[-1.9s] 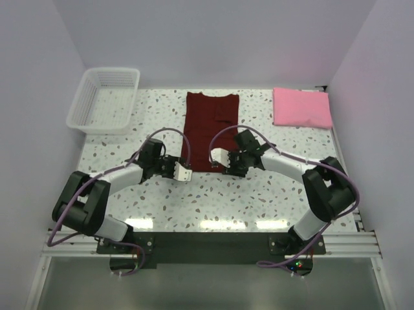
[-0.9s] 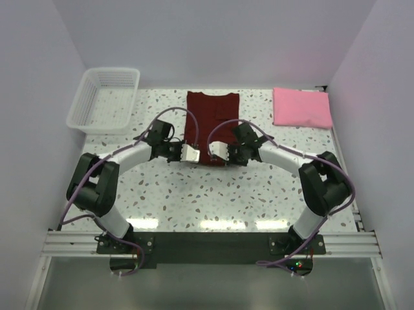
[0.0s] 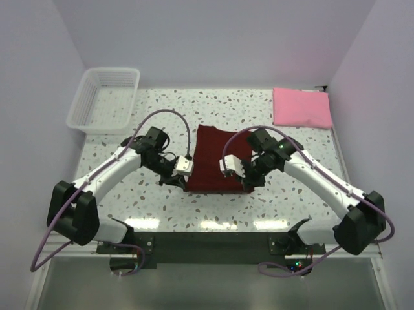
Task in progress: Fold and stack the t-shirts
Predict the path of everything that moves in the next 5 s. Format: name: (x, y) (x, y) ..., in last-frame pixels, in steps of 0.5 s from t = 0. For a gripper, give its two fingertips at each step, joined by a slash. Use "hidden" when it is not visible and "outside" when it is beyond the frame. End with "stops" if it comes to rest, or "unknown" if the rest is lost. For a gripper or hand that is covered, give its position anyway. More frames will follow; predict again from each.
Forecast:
dark red t-shirt: (220, 161) (225, 165) (222, 163) (220, 176) (219, 190) (219, 192) (218, 196) (217, 201) (217, 201) (217, 201) (217, 197)
robot's left gripper: (186, 186)/(186, 186) (201, 149)/(201, 150) (199, 153)/(199, 153) (190, 174)/(190, 178) (206, 162)/(205, 169) (219, 177)/(217, 184) (218, 184)/(218, 184) (218, 191)/(218, 191) (217, 189)/(217, 189) (219, 181)/(219, 181) (221, 171)/(221, 171)
robot's right gripper: (244, 187)/(244, 187) (250, 165)/(250, 165) (244, 161)/(244, 161) (242, 189)/(243, 183) (228, 166)/(230, 165) (222, 169)/(223, 169) (222, 174)/(223, 174) (222, 174)/(223, 173) (219, 179)/(219, 178) (217, 181)/(217, 181) (217, 182)/(217, 182)

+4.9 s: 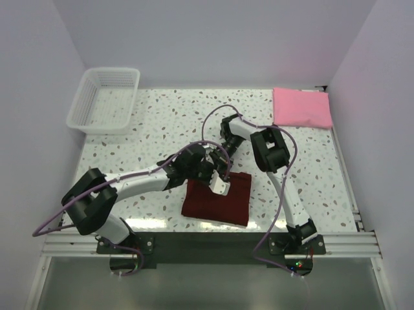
dark red t-shirt: (217, 198) (217, 194) (217, 194) (223, 175) (223, 174) (223, 174) (223, 174) (225, 171) (226, 166) (223, 159) (219, 156)
robot's left gripper: (221, 171)/(221, 171) (223, 165)/(223, 165) (219, 160)/(217, 167) (204, 160)/(204, 168) (203, 135)/(204, 141) (205, 142)/(205, 149) (206, 149)/(206, 150) (203, 147)/(203, 147) (203, 142)/(203, 142) (199, 136)/(199, 136) (193, 132)/(194, 135)
robot's right gripper: (217, 182)/(217, 182) (217, 182)/(217, 182) (217, 181)/(218, 181) (227, 150)/(232, 142) (243, 148)/(248, 141) (248, 160)/(251, 155) (251, 160)/(251, 160) (259, 155)/(259, 155) (257, 150)/(257, 150) (255, 139)/(255, 139) (249, 141)/(253, 138)

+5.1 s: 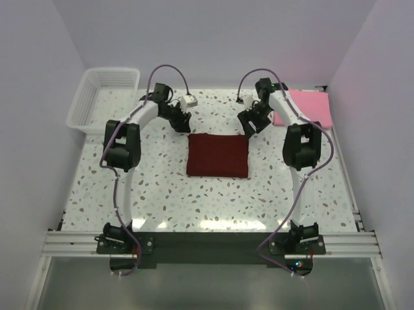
robot's left gripper: (188, 125)/(191, 131) (200, 153)/(207, 161) (202, 171)/(208, 168) (198, 150)/(204, 153) (202, 139)/(209, 138) (186, 113)/(199, 122) (208, 137)/(209, 160) (238, 169)/(233, 184) (243, 166)/(242, 167) (244, 164)/(244, 164) (244, 161)/(244, 161)
robot's right gripper: (247, 139)/(257, 133) (227, 152)/(237, 153) (223, 167)/(232, 176) (227, 152)/(234, 159) (225, 136)/(231, 144) (226, 123)/(233, 128) (251, 124)/(268, 117) (256, 147)/(272, 145) (254, 151)/(269, 153) (244, 152)/(256, 162) (235, 145)/(243, 158)

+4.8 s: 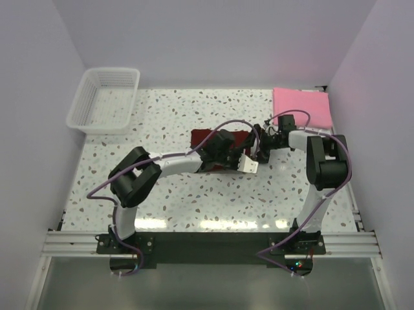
dark red t-shirt: (220, 150) (219, 146) (228, 136) (255, 115) (266, 106) (276, 95) (277, 91) (282, 91) (289, 93) (295, 98) (299, 104)
robot's left gripper: (245, 162)/(245, 162) (243, 158)/(243, 158) (234, 141)/(237, 162) (216, 153)/(221, 173) (211, 156)/(217, 177) (209, 157)/(215, 178) (209, 158)/(215, 178) (208, 158)/(214, 179) (207, 160)/(213, 180) (208, 157)/(214, 177) (200, 148)/(210, 165)
robot's right gripper: (238, 148)/(247, 160) (235, 146)/(240, 153) (244, 122)/(244, 122) (267, 102)/(268, 102) (277, 92)/(278, 92) (282, 81)/(282, 81) (283, 76)/(284, 76) (289, 77)/(289, 77) (300, 80)/(300, 80) (308, 83)/(314, 82) (309, 81)/(332, 77)

